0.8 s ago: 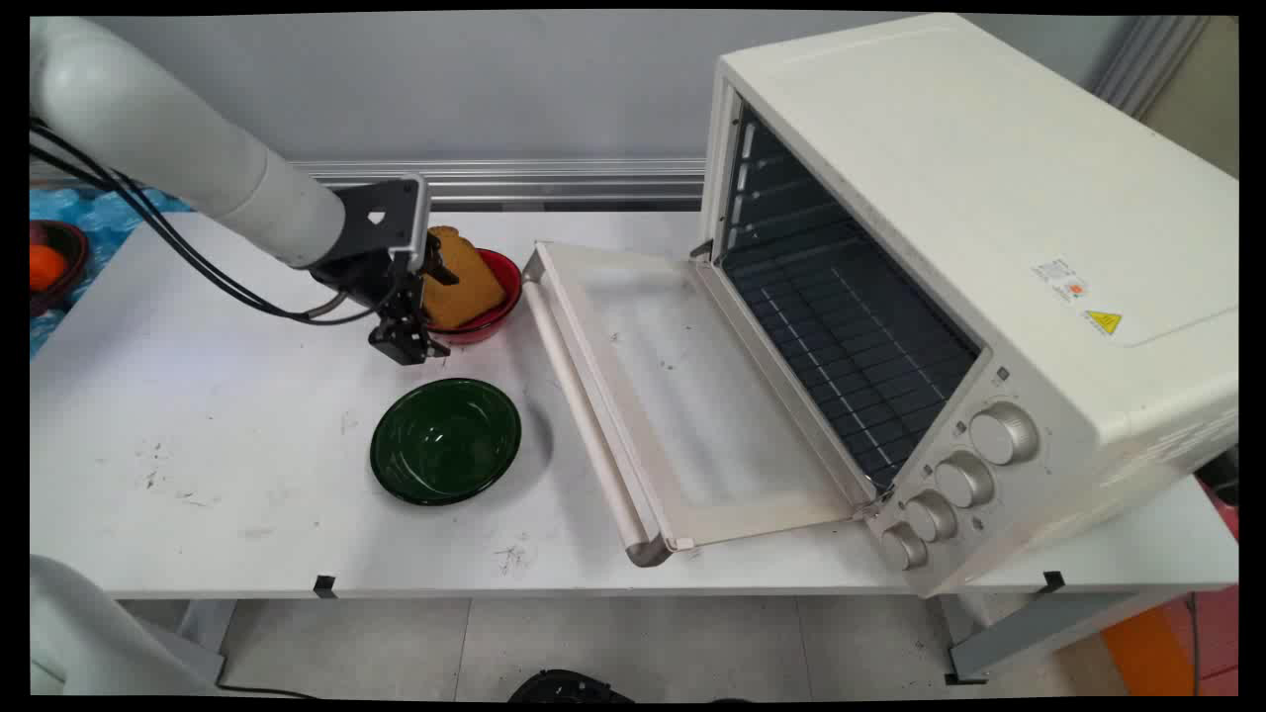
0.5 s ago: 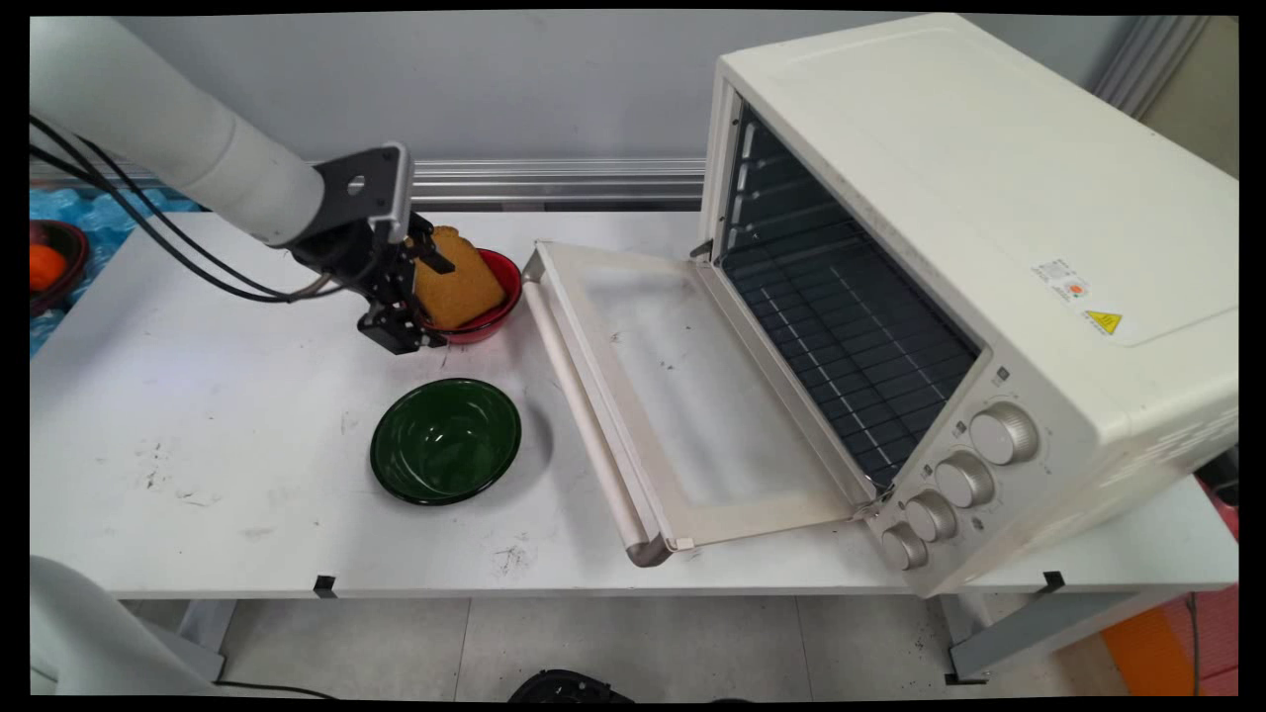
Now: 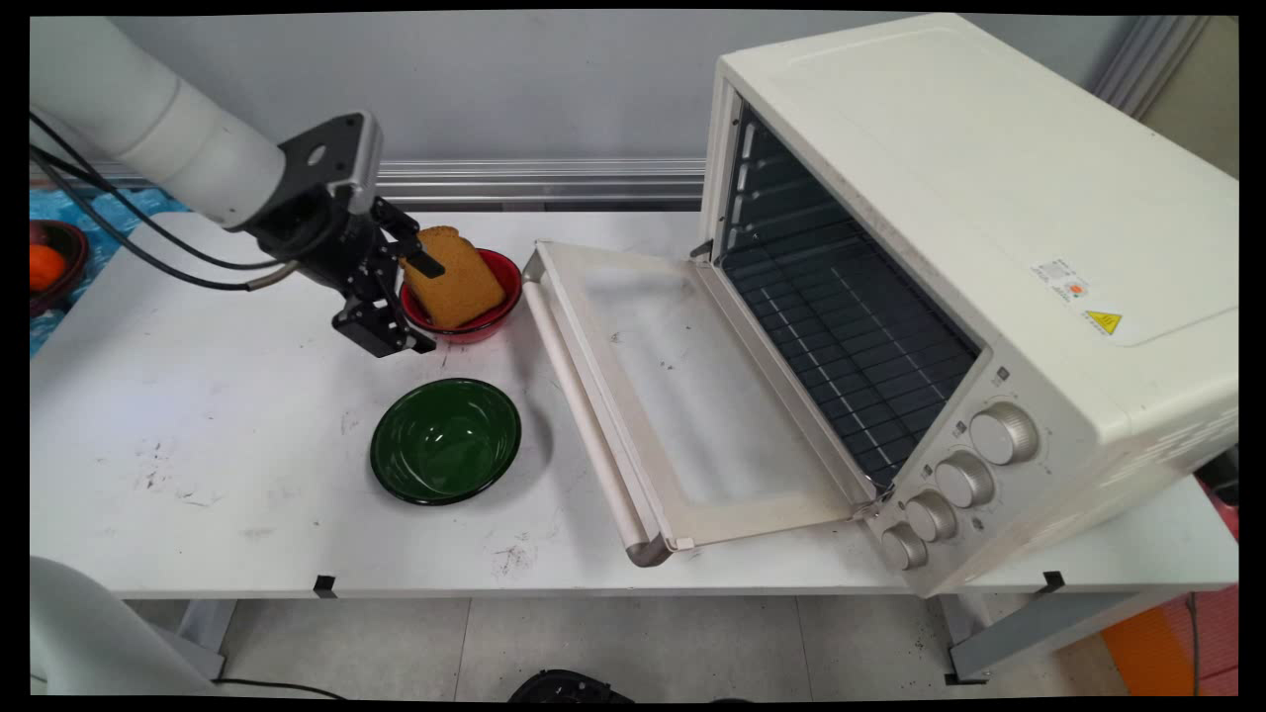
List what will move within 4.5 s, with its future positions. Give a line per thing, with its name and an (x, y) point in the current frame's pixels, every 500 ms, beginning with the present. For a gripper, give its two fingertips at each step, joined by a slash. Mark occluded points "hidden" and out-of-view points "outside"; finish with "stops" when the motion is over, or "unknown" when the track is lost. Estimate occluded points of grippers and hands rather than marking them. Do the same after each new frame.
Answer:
oven door with glass window and handle: (680, 388) (680, 388) (680, 388) (680, 388) (680, 388) (681, 386) (684, 381) (688, 373) (709, 350) (751, 317)
black robot gripper: (439, 273)/(429, 348) (432, 290)/(422, 365) (466, 318)/(466, 387) (506, 348)/(514, 410) (537, 372)/(544, 415) (565, 391)/(571, 417) (584, 387)/(589, 403) (602, 379)/(606, 387) (627, 340)/(631, 350) (666, 284)/(670, 294)

